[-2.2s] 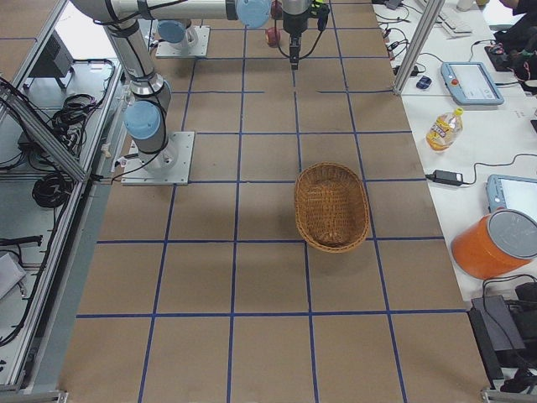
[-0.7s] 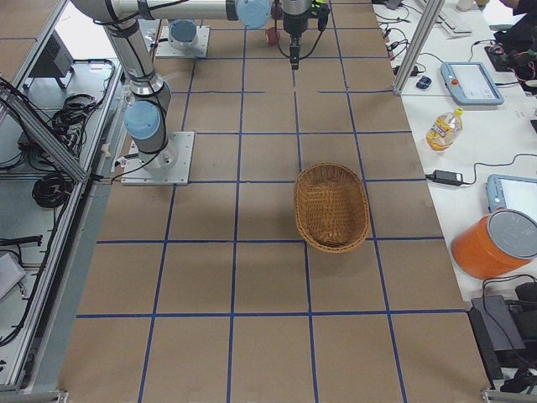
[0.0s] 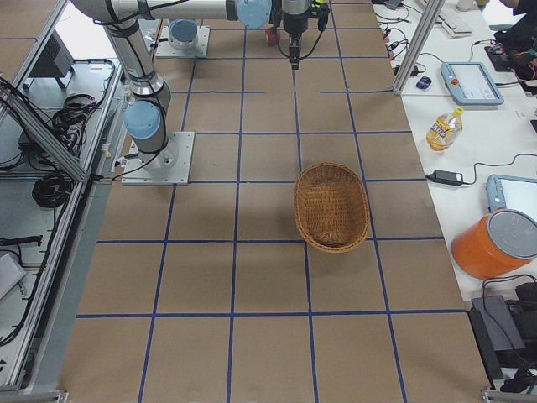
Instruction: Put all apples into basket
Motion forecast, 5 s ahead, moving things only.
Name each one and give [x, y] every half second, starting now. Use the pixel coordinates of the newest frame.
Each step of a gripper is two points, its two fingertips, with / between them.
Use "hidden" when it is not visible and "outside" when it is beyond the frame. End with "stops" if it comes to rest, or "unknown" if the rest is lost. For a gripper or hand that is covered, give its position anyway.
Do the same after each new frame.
red apple: [273, 37] [273, 37] [275, 36] [277, 35] [281, 46] [286, 70] [284, 86] [282, 92] stops
robot's left gripper: [271, 28]/[274, 36] [272, 31]/[275, 39] [273, 34]/[276, 41] [275, 32]/[278, 38] [284, 46]/[288, 52] [283, 78]/[287, 84] [281, 87]/[286, 95] [295, 60]/[299, 68] [288, 10]/[291, 21] outside outside/[278, 3]
robot's right gripper: [297, 51]/[295, 69] [297, 51]/[295, 69] [297, 51]/[295, 69] [297, 51]/[295, 69] [297, 51]/[295, 69] [297, 51]/[296, 69] [297, 52]/[296, 70] [298, 51]/[297, 69] [298, 49]/[296, 66] [293, 61]/[294, 75] [282, 77]/[286, 91]

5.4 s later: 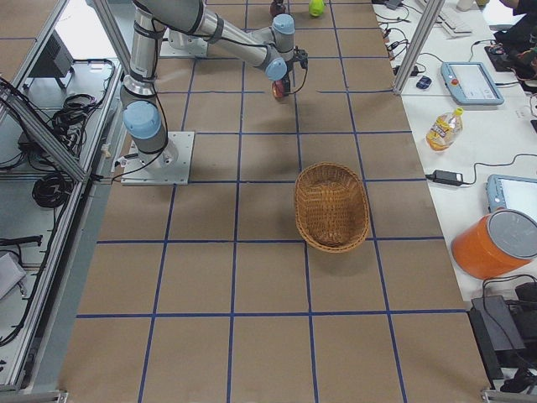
red apple: [280, 89] [296, 100] [311, 112] [322, 146] [327, 195] [330, 225] [329, 230] [329, 234] stops
dark red apple: [278, 9] [282, 10] [287, 11] [293, 24] [297, 50] [292, 77] [291, 84] [290, 88] hidden hidden [291, 92]
robot's left gripper: [276, 1]/[278, 9] [276, 4]/[278, 12] [281, 1]/[283, 8] [293, 21]/[296, 26] [293, 55]/[298, 61] [287, 83]/[291, 91] [294, 73]/[297, 83] [302, 26]/[306, 35] outside outside outside/[316, 5]
robot's right gripper: [283, 82]/[286, 95] [286, 81]/[289, 93] [314, 90]/[315, 103] [326, 145]/[328, 162] [330, 200]/[337, 219] [333, 218]/[341, 240] [331, 203]/[338, 228] [325, 154]/[330, 177] [309, 107]/[307, 127] [301, 81]/[296, 97] [298, 79]/[295, 95]

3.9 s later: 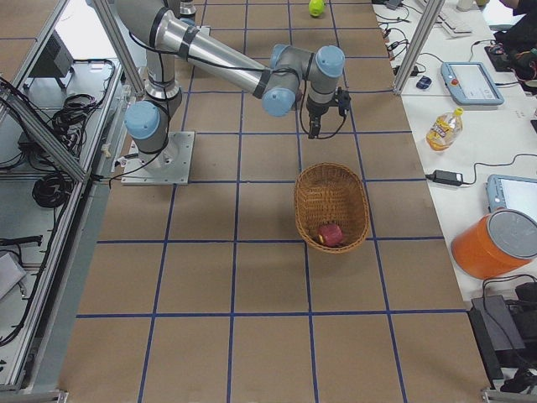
dark red apple: hidden hidden [291, 92] [292, 91] [293, 88] [294, 86] [310, 109] [324, 139] [326, 177] [328, 210] [327, 208]
green apple: [316, 8] [316, 8] [316, 8] [317, 7] [317, 5] [318, 4] [321, 16] [321, 33] [310, 60] [300, 84] hidden
robot's left gripper: outside outside outside/[316, 4] [318, 1]/[316, 11] [318, 2]/[316, 12] outside/[317, 6] [321, 9]/[321, 16] [323, 43]/[325, 50] [309, 69]/[311, 77] [300, 74]/[303, 84] [307, 50]/[310, 61]
robot's right gripper: [311, 116]/[311, 136] [302, 84]/[297, 100] [299, 78]/[295, 94] [296, 84]/[294, 100] [290, 85]/[289, 99] [290, 83]/[289, 96] [311, 95]/[312, 109] [324, 150]/[329, 167] [323, 194]/[331, 213] [323, 199]/[332, 220] [324, 163]/[329, 185]

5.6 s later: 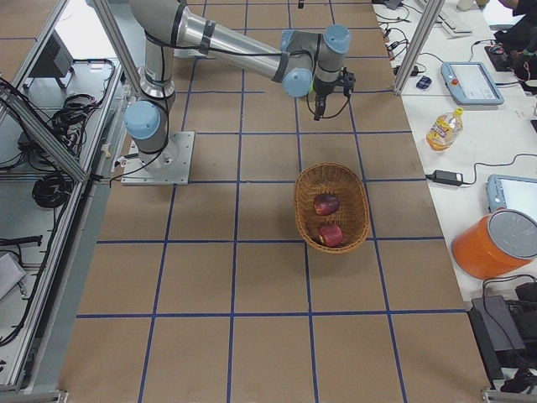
dark red apple: [326, 204] [327, 205] [327, 205] [327, 206] [327, 206] [327, 206] [327, 206] [327, 206] [325, 208] [319, 214] [318, 215]
green apple: hidden hidden hidden [305, 86] [304, 86] [307, 98] [316, 128] [324, 158] [329, 181] [330, 195] [331, 197]
robot's left gripper: outside/[299, 1] outside outside outside stops
robot's right gripper: [315, 93]/[313, 110] [310, 68]/[307, 85] [305, 68]/[305, 84] [306, 74]/[307, 89] [304, 79]/[306, 94] [304, 81]/[306, 93] [317, 88]/[318, 101] [329, 140]/[332, 155] [325, 182]/[329, 198] [324, 178]/[329, 199] [315, 129]/[319, 150]

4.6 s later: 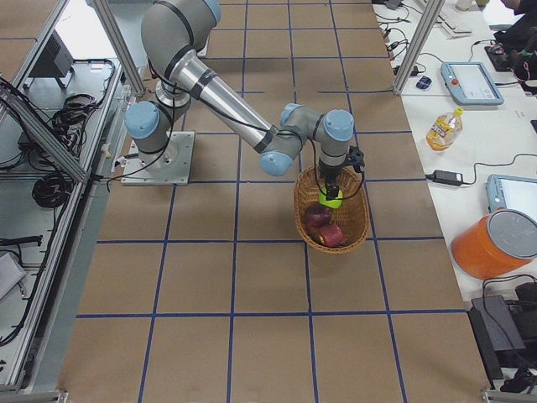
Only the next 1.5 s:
robot's right gripper: [323, 175]/[329, 196] [313, 118]/[316, 139] [292, 67]/[290, 85] [288, 56]/[286, 73]

